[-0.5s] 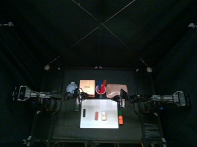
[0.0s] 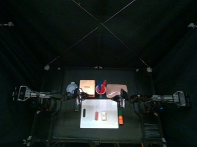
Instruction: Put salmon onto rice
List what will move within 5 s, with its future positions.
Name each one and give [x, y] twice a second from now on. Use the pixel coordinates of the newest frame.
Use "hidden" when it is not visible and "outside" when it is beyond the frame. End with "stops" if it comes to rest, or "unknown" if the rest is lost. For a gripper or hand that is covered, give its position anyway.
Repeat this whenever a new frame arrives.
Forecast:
salmon slice: [97, 116] [97, 116] [97, 116] [97, 116] [97, 116] [97, 116] hidden hidden hidden [102, 117] [102, 116]
robot's left gripper: [87, 97] [90, 100] [95, 104] [99, 107] [96, 106] [96, 110] [96, 115] [97, 117] [96, 116] [100, 116] [104, 116]

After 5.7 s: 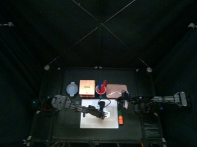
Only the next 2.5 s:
robot's left gripper: [104, 115] [104, 113] [104, 111] [103, 108] [99, 108] [89, 104]

